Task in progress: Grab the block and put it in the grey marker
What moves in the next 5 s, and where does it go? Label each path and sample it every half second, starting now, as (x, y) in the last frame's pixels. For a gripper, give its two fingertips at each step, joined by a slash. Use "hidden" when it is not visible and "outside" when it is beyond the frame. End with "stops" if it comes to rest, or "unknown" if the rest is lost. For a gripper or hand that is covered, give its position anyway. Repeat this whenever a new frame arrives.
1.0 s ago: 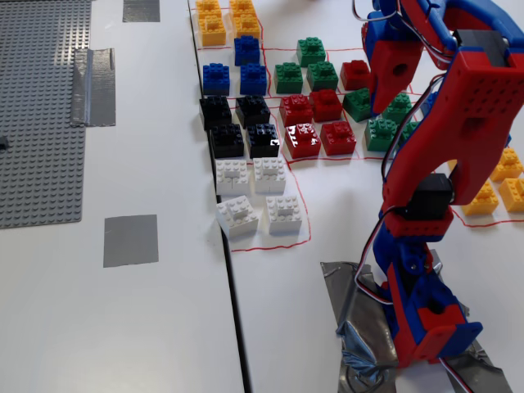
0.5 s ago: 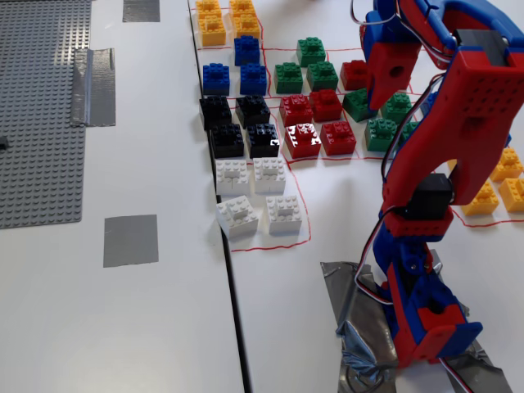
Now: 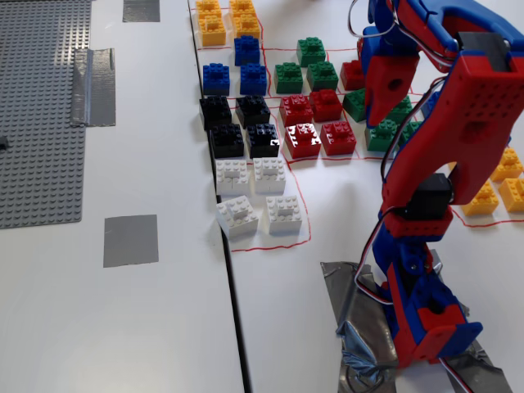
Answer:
red block: (338, 138) (338, 138) (338, 138) (338, 138) (338, 138) (339, 143) (342, 147) (347, 131) (337, 111) (305, 100) (253, 107)
red and blue gripper: (365, 113)/(369, 127) (350, 97)/(362, 129) (343, 102)/(356, 136) (336, 106)/(351, 142) (332, 116)/(348, 152) (334, 128)/(347, 159) (335, 133)/(348, 161) (340, 117)/(355, 146) (329, 97)/(348, 125) (295, 88)/(319, 115) (238, 97)/(270, 121)

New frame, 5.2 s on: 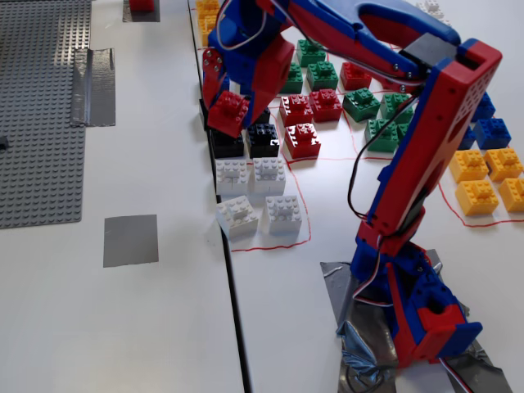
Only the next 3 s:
red block: (228, 113) (174, 175) (148, 208) (141, 222) (134, 237) stops
red and blue gripper: (210, 105)/(246, 126) (152, 175)/(195, 182) (127, 213)/(170, 210) (111, 226)/(163, 221) (96, 238)/(156, 231) (125, 218)/(156, 216) (148, 202)/(157, 204)

